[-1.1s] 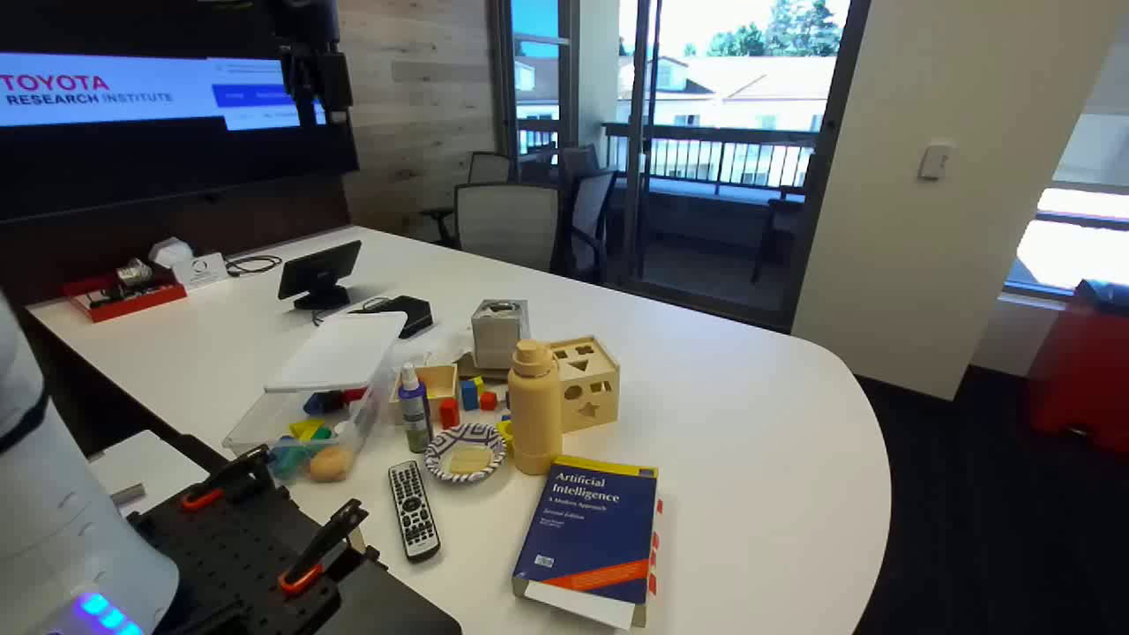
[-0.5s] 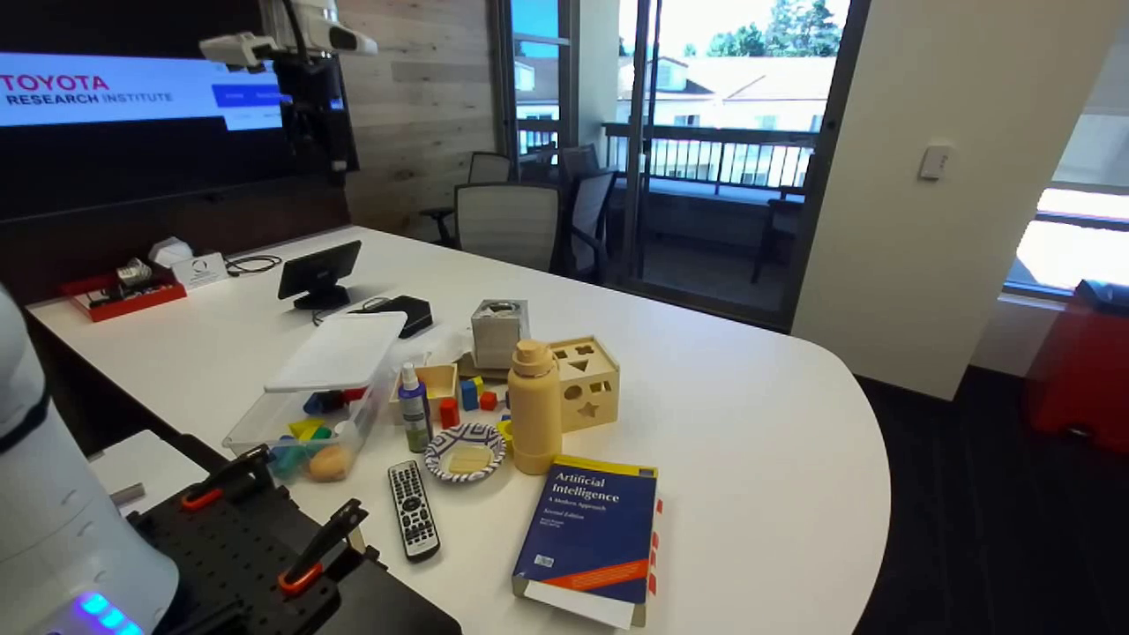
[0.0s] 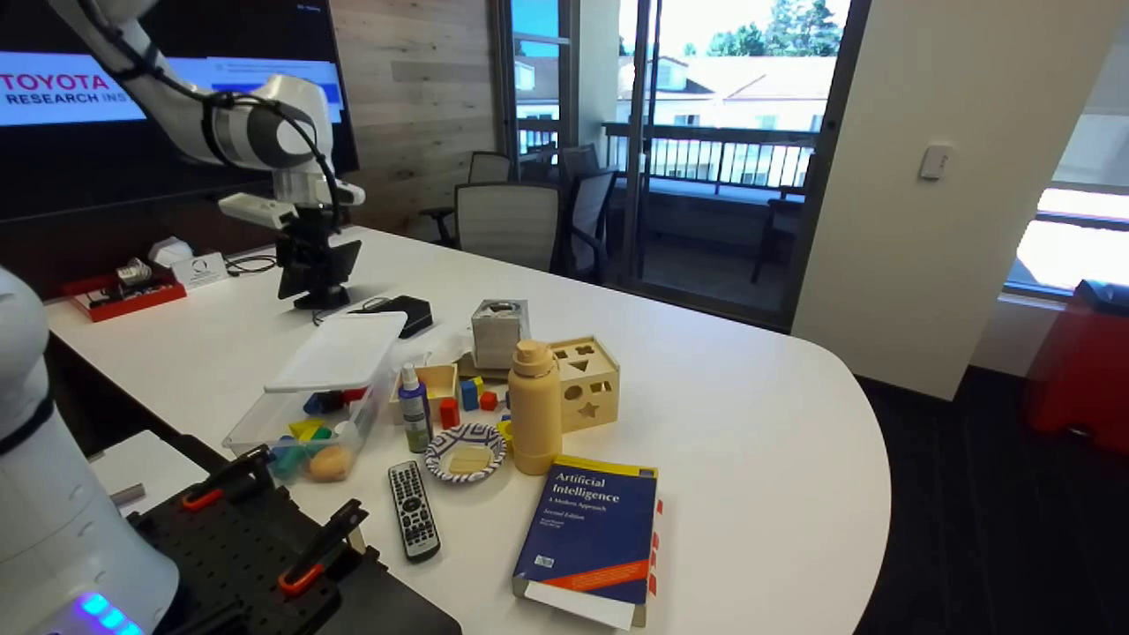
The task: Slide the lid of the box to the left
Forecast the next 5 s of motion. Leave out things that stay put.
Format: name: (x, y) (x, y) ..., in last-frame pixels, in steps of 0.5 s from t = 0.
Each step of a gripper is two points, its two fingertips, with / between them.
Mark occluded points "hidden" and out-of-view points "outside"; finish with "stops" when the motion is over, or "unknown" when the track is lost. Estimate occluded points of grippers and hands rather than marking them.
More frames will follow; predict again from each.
white plastic lid: (339, 349) (339, 349) (339, 349) (339, 349) (340, 349) (339, 352) (336, 356) (334, 360) (331, 363) stops
gripper: (332, 304)/(299, 293) (335, 363)/(303, 349) (338, 374)/(303, 361) (348, 374)/(310, 366) (349, 374)/(311, 366) (340, 382)/(301, 375) (338, 387)/(298, 379) (342, 391)/(302, 383) (340, 396)/(300, 389) (336, 403)/(296, 396) (334, 408)/(295, 401)

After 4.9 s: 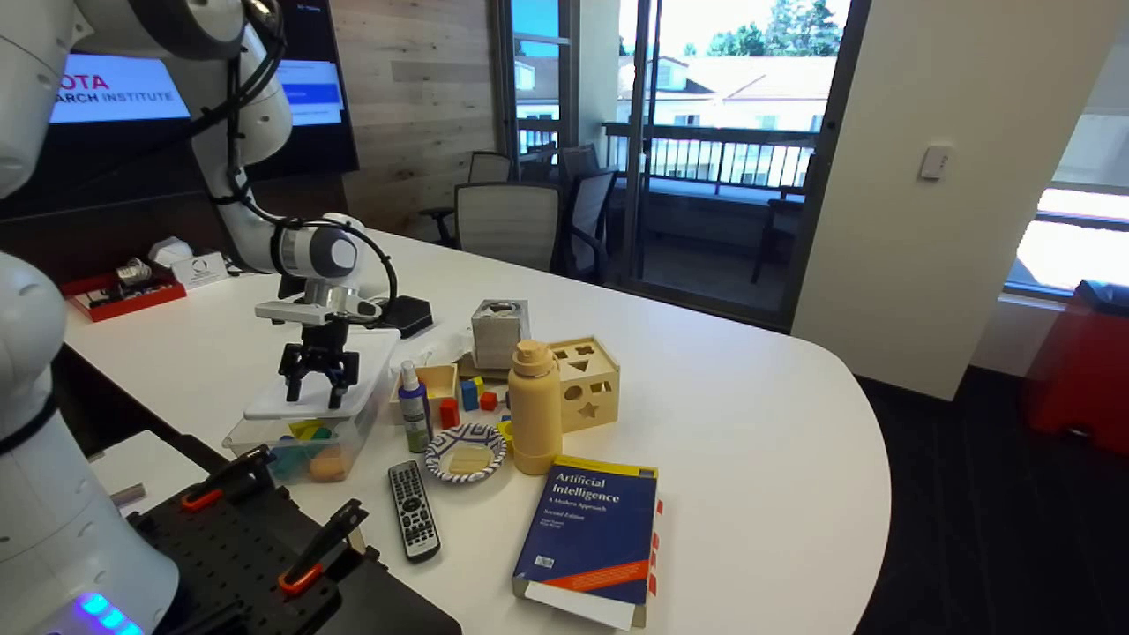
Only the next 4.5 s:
white plastic lid: (326, 369) (325, 371) (325, 374) (319, 380) (314, 385) stops
gripper: (334, 407)/(295, 400) (334, 410)/(295, 403) (332, 413)/(295, 406) (327, 419)/(291, 413) (324, 425)/(287, 420) (319, 429)/(281, 425) (317, 431)/(279, 427) (331, 412)/(294, 407) (345, 370)/(310, 363) (358, 331)/(325, 322)

